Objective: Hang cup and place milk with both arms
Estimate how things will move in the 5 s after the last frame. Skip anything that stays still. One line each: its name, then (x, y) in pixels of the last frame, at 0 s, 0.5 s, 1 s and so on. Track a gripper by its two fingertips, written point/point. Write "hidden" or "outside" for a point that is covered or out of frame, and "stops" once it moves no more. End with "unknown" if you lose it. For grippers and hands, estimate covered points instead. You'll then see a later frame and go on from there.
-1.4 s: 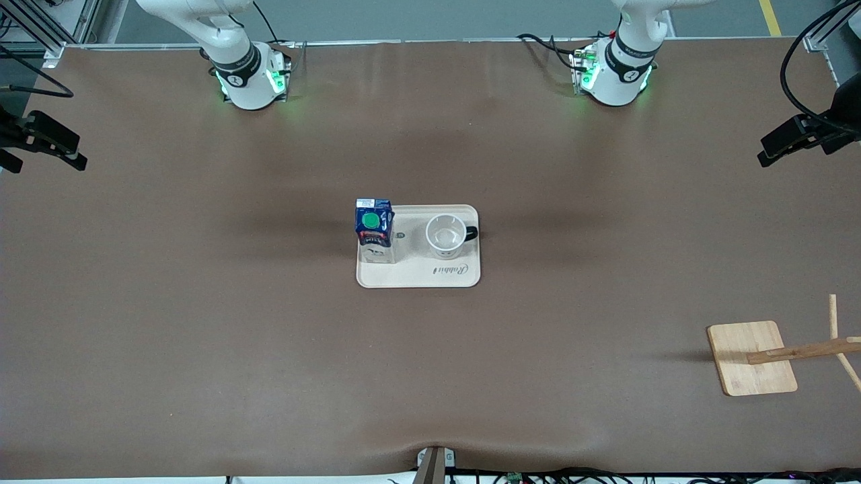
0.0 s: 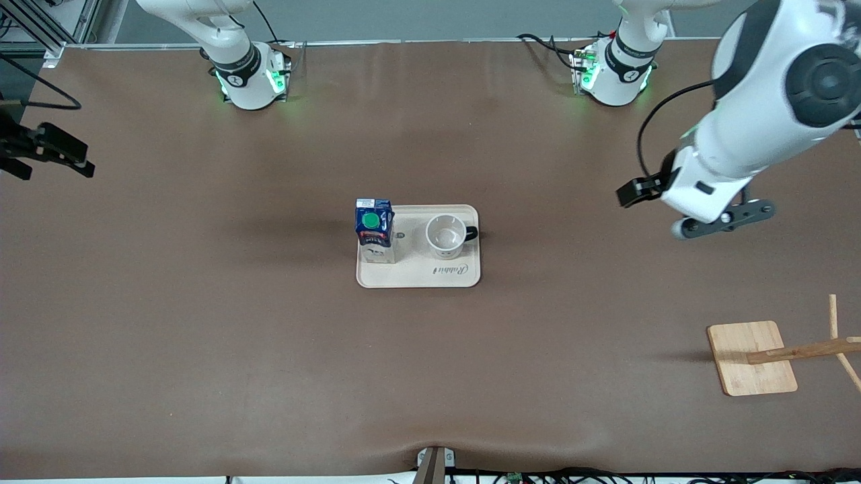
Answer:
white cup with black handle: (447, 235) (447, 235) (447, 235) (447, 235) (447, 235) (446, 244) (463, 264) (588, 301) (697, 331) (771, 343) (821, 350)
robot's left gripper: (629, 201)/(678, 188) (533, 219)/(573, 199) (472, 228)/(504, 204) (450, 223)/(476, 198) (445, 224)/(464, 205) (449, 224)/(454, 219) (472, 246)/(474, 243) (569, 272)/(570, 269) (697, 305)/(696, 302) (757, 315)/(755, 311) (821, 322)/(817, 318)
robot's right gripper: (32, 174)/(90, 171) (74, 207)/(125, 205) (77, 222)/(128, 220) (140, 230)/(185, 229) (181, 247)/(222, 248) (223, 249)/(262, 253) (243, 239)/(282, 245) (308, 219)/(348, 225) (350, 225)/(391, 226) (350, 225)/(390, 226) (351, 225)/(382, 225)

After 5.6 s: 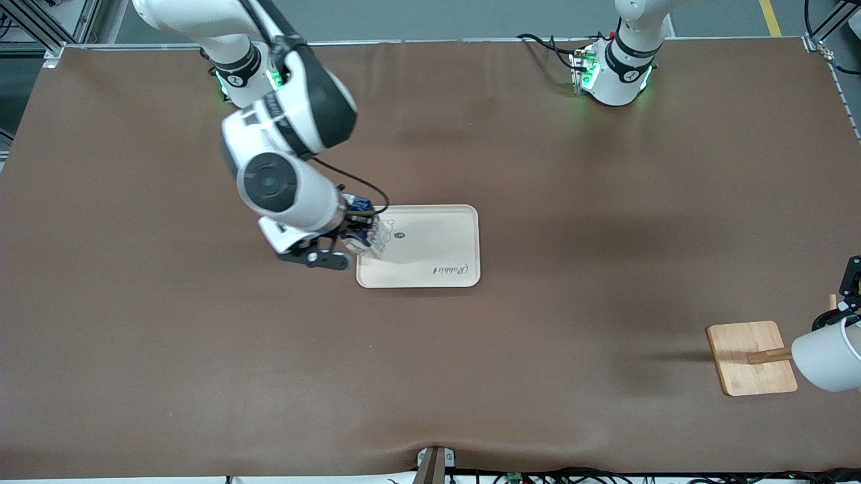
blue and white milk carton: (363, 229) (273, 238) (201, 255) (168, 255) (169, 253) (165, 251) stops
white cup with black handle: (834, 355) (837, 359) (839, 362) (843, 364) (838, 360) (819, 322) (819, 343) (819, 341) (818, 340) (818, 341) (819, 347)
robot's left gripper: (834, 329)/(830, 325) (835, 334)/(832, 331) (841, 338)/(837, 334) (846, 339)/(842, 335) (847, 348)/(841, 342) (860, 365)/(829, 336) (858, 373)/(822, 339) (836, 359)/(796, 306) (753, 313)/(745, 263) (704, 268)/(716, 220) (684, 230)/(718, 194)
robot's right gripper: (334, 220)/(361, 225) (235, 237)/(263, 240) (161, 253)/(189, 255) (128, 252)/(153, 252) (129, 250)/(154, 249) (125, 249)/(156, 247) (95, 253)/(141, 251) (58, 276)/(112, 272) (12, 258)/(76, 253) (18, 163)/(81, 157) (46, 152)/(102, 148)

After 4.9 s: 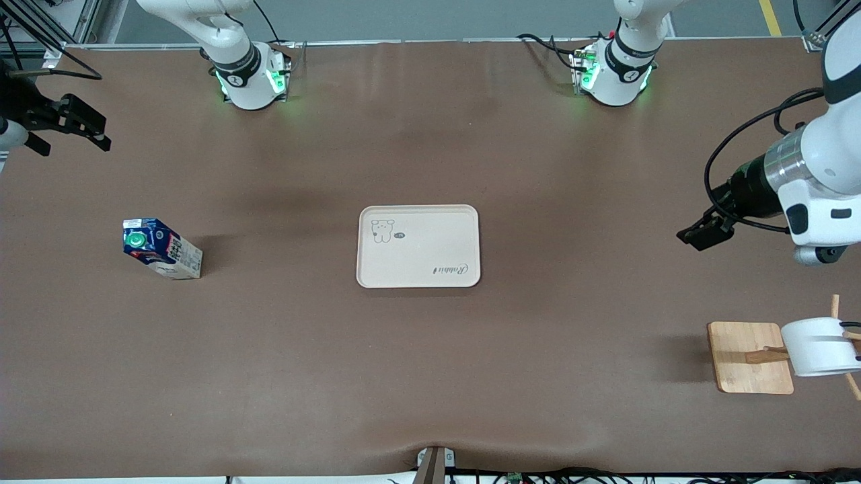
robot's left gripper: (682, 236)/(712, 198) (698, 221)/(741, 193) (710, 209)/(761, 189) (728, 196)/(783, 177) (723, 193)/(780, 174) (732, 188)/(789, 173) (750, 178)/(806, 167) stops
robot's right gripper: (50, 151)/(106, 147) (21, 165)/(82, 161) (19, 170)/(80, 166) (19, 168)/(80, 165) (18, 168)/(79, 165) (18, 168)/(79, 164) (18, 168)/(80, 164) stops

